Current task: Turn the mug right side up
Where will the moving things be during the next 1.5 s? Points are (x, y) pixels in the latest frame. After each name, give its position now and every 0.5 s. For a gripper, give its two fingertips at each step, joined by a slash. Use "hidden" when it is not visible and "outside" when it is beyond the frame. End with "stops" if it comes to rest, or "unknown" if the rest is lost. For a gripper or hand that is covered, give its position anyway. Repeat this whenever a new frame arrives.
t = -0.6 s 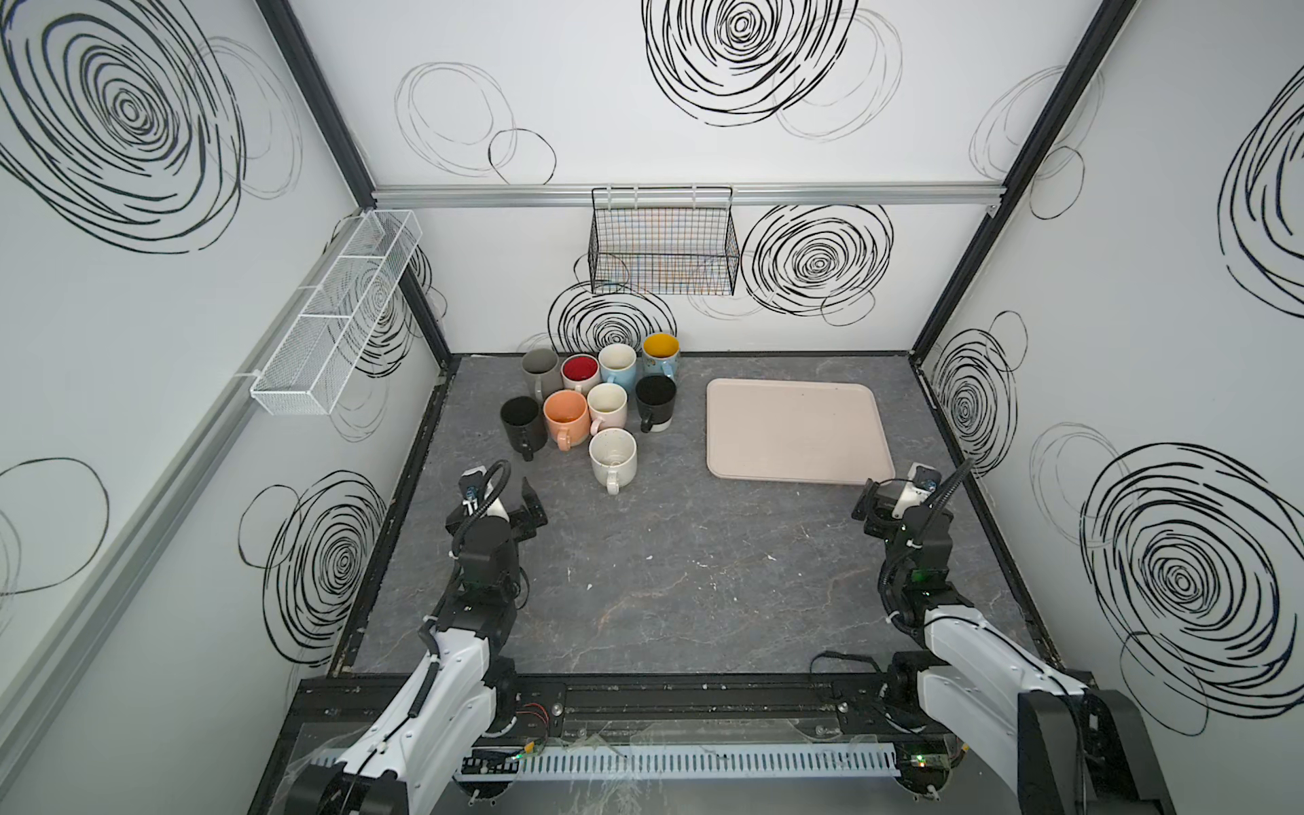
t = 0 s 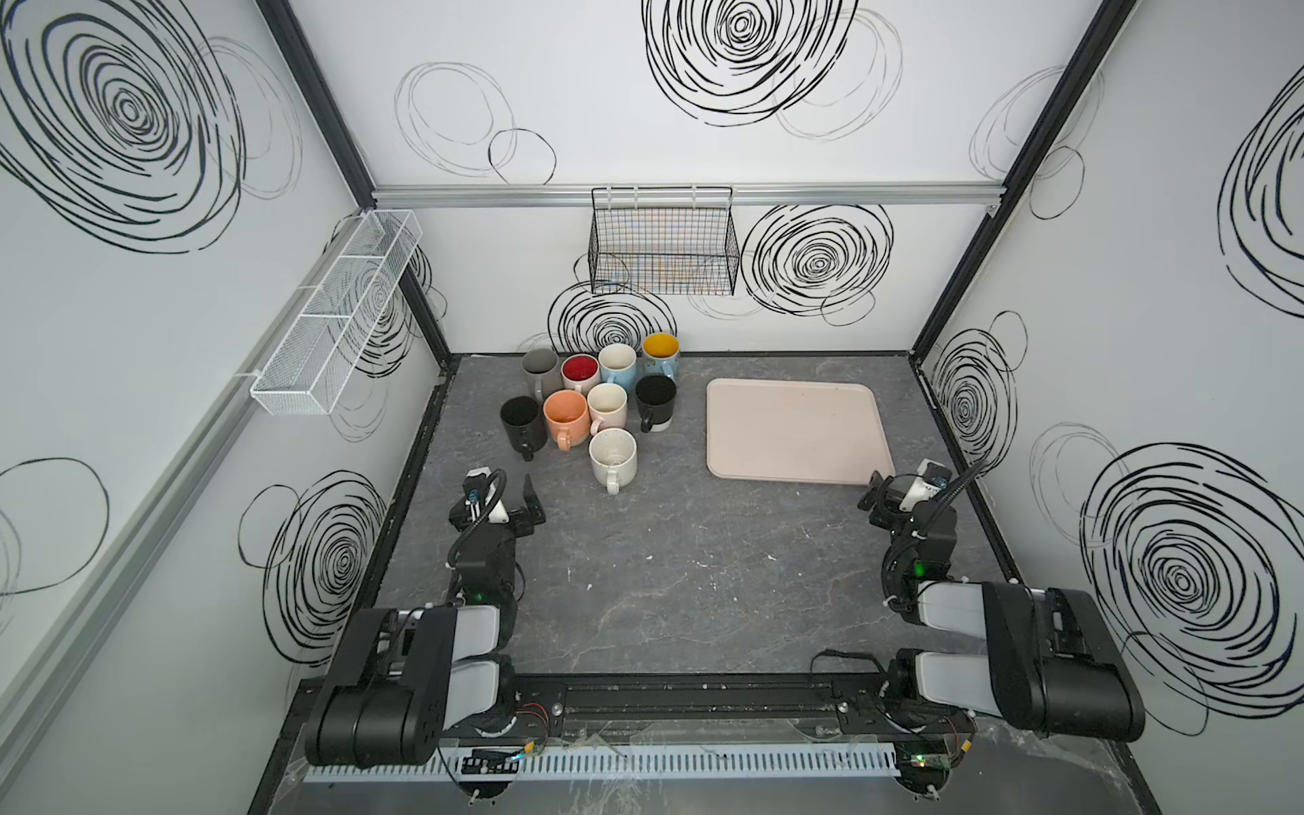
robot's left gripper: (476, 489)/(527, 478) (491, 472)/(541, 465) (500, 464)/(550, 460) (501, 465)/(551, 461)

